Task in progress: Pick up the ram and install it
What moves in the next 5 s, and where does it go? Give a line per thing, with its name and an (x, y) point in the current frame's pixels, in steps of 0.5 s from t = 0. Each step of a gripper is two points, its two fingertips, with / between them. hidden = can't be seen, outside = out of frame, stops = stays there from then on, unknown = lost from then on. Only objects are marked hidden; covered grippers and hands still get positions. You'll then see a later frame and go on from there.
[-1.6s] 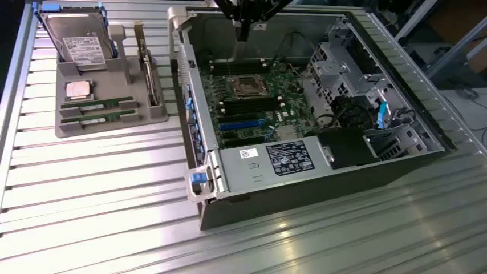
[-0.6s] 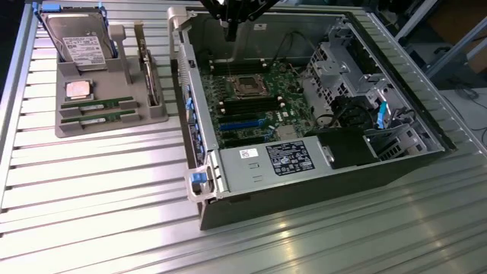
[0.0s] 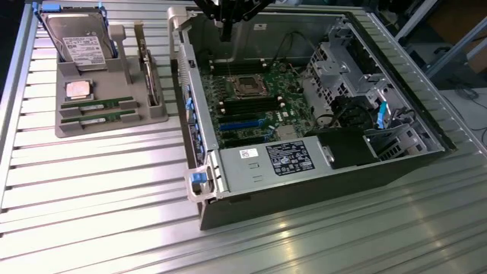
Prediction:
black robot gripper: (223, 40)/(228, 40) (218, 41)/(222, 41) (212, 41)/(217, 41) (206, 41)/(211, 41) (201, 41)/(205, 41) (195, 41)/(199, 41) (189, 41)/(193, 41) (186, 41)/(191, 41) (183, 41)/(187, 41) (179, 42)/(183, 42) (175, 42)/(180, 42)

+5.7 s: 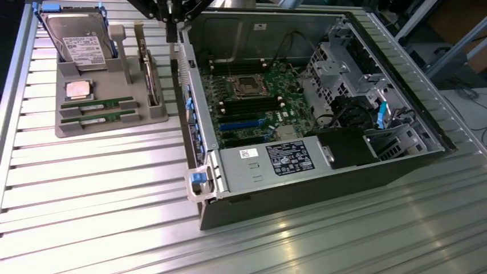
black robot gripper: (170, 42)/(174, 42) (164, 42)/(169, 42) (160, 42)/(164, 42) (155, 43)/(160, 43) (151, 43)/(156, 43) (147, 43)/(152, 43) (143, 43)/(148, 43) (139, 43)/(143, 43) (134, 43)/(139, 43) (129, 43)/(134, 43) (124, 43)/(129, 43)

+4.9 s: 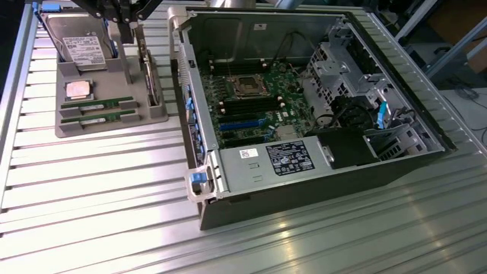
black robot gripper: (126, 43)/(130, 43) (120, 43)/(125, 43) (114, 43)/(119, 43) (109, 43)/(113, 43) (103, 43)/(108, 43) (98, 44)/(103, 43) (93, 44)/(98, 43) (88, 44)/(93, 43) (83, 44)/(88, 44) (78, 44)/(83, 44) (78, 44)/(83, 44)

